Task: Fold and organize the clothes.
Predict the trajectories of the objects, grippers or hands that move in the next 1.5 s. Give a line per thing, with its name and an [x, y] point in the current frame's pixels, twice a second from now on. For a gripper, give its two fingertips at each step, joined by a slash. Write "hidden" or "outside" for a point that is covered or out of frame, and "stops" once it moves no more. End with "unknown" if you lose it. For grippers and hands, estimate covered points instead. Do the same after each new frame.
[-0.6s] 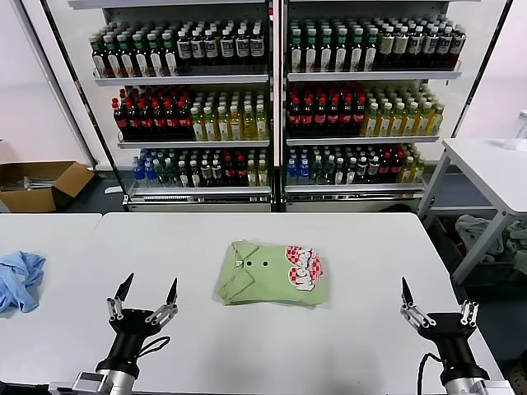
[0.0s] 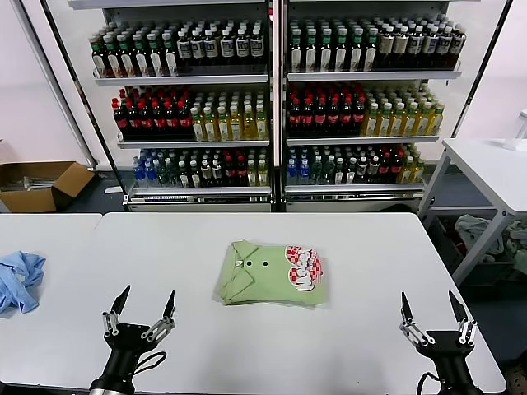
robot's left gripper: [130, 286]/[172, 291] [127, 291]/[169, 295] [123, 294]/[165, 296] [122, 296]/[164, 299]
robot's right gripper: [450, 294]/[404, 294] [445, 299]/[401, 300] [440, 299]/[396, 300] [436, 299]/[393, 301]

